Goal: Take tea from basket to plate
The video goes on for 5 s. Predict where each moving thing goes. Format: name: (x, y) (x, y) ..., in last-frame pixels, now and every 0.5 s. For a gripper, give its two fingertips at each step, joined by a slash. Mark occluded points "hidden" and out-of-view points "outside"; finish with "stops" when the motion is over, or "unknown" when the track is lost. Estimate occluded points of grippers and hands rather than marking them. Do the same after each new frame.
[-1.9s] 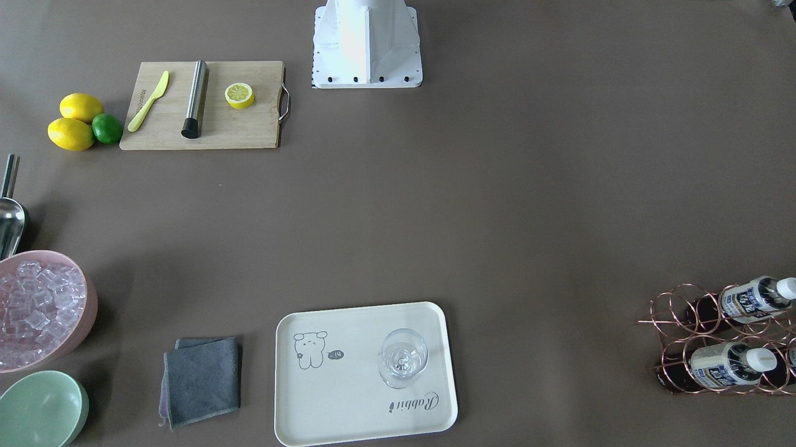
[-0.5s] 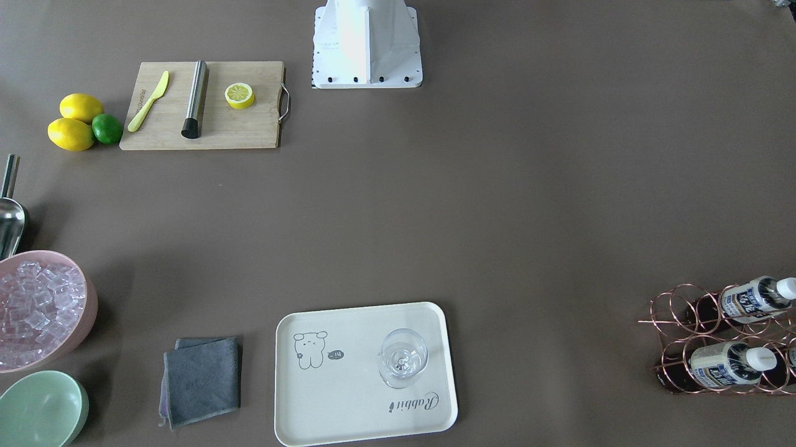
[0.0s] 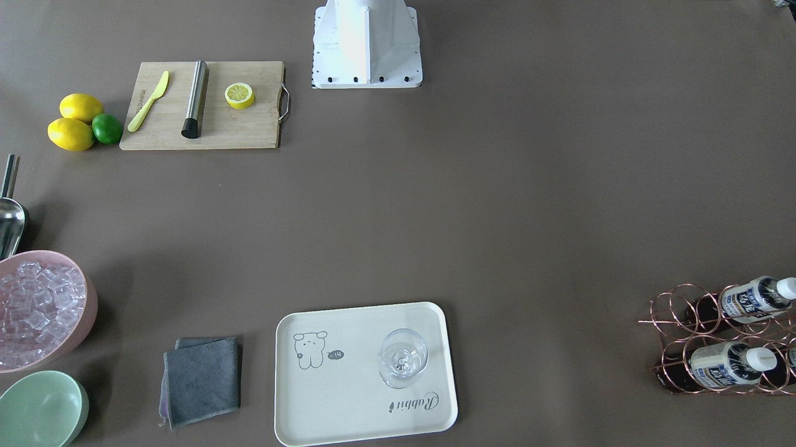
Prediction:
copper wire basket: (731, 338) (731, 338) (732, 336) (736, 323) (741, 310) (723, 286) (676, 248) (628, 210) (574, 188) (516, 181) (473, 164)
tea bottle with white cap: (718, 365) (718, 365) (719, 364) (726, 351) (734, 339) (712, 314) (649, 274) (586, 234) (525, 209) (467, 199) (427, 179)
tea bottle with white cap: (743, 303) (743, 303) (743, 301) (751, 286) (759, 271) (741, 247) (688, 214) (635, 180) (578, 161) (519, 156) (476, 139)
tea bottle with white cap: (787, 364) (787, 364) (787, 364) hidden hidden hidden hidden hidden (636, 220) (575, 209) (529, 188)
robot's left gripper: outside outside outside outside outside outside outside (772, 149)/(762, 135) (614, 118)/(609, 105) (526, 88)/(523, 76) (482, 76)/(480, 64)

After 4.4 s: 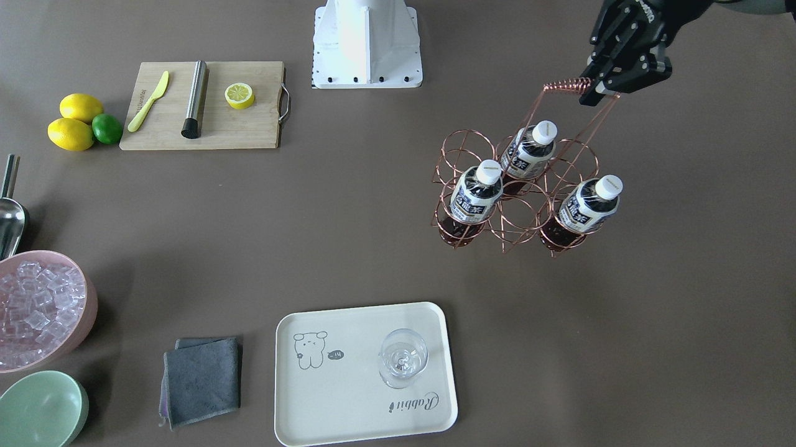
copper wire basket: (521, 184) (479, 166) (440, 150) (427, 146) (415, 143) (404, 140) stops
tea bottle with white cap: (473, 201) (432, 182) (395, 165) (383, 162) (371, 160) (361, 158) stops
tea bottle with white cap: (525, 158) (482, 141) (442, 126) (429, 123) (415, 120) (404, 118) stops
tea bottle with white cap: (581, 212) (535, 191) (493, 171) (479, 166) (466, 162) (454, 158) stops
robot's left gripper: (534, 91)/(531, 79) (487, 77)/(485, 65) (450, 74)/(448, 63) (423, 71)/(421, 60) (413, 84)/(411, 74) (411, 89)/(409, 79) stops
robot's right gripper: outside outside (28, 231)/outside (186, 221)/(133, 256) (286, 144)/(244, 189) (323, 107)/(287, 150) (345, 102)/(310, 142) (354, 95)/(320, 133) (365, 104)/(332, 142) (369, 122)/(338, 157) (373, 123)/(342, 157)

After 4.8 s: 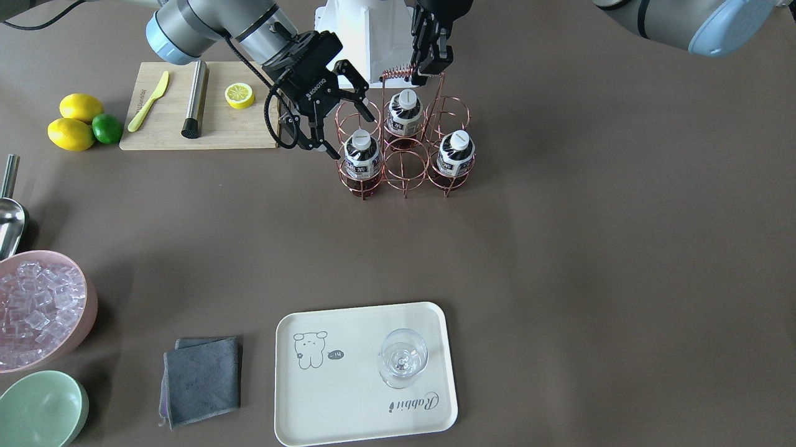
tea bottle with white cap: (362, 160) (362, 160) (362, 159) (361, 158) (347, 124) (314, 202) (280, 284) (247, 365) (270, 375) (293, 384) (314, 392)
robot's right gripper: (372, 123)/(340, 157) (378, 121)/(348, 154) (373, 136)/(361, 149) (366, 117)/(353, 130) (343, 80)/(327, 96) (258, 111)/(236, 127) (178, 262)/(151, 279) (238, 354)/(211, 369) (298, 371)/(273, 383) (311, 380)/(288, 391) (313, 365)/(291, 376)

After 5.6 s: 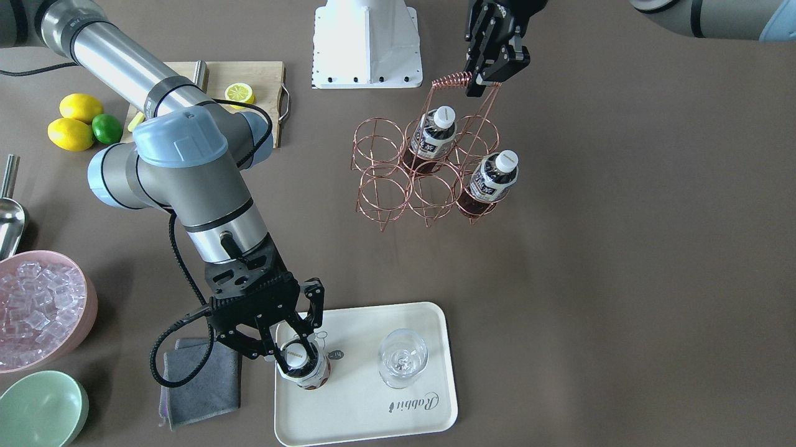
copper wire basket: (428, 161) (521, 193) (615, 224) (705, 255) (721, 265) (728, 291) (734, 315) (740, 323) (743, 330) (737, 333) (732, 336)
tea bottle with white cap: (429, 140) (524, 163) (618, 187) (710, 209) (736, 229) (744, 259) (752, 286) (760, 296) (764, 303) (754, 302) (745, 302)
tea bottle with white cap: (489, 183) (586, 204) (683, 225) (776, 246) (785, 277) (784, 311) (784, 342) (786, 352) (788, 359) stops
robot's left gripper: (472, 101)/(468, 90) (586, 115)/(577, 103) (767, 128)/(749, 115) outside outside outside outside outside stops
robot's right gripper: (310, 357)/(288, 368) (330, 339)/(273, 367) (322, 342)/(260, 372) (246, 302)/(168, 325) (22, 254)/outside outside outside outside outside outside outside

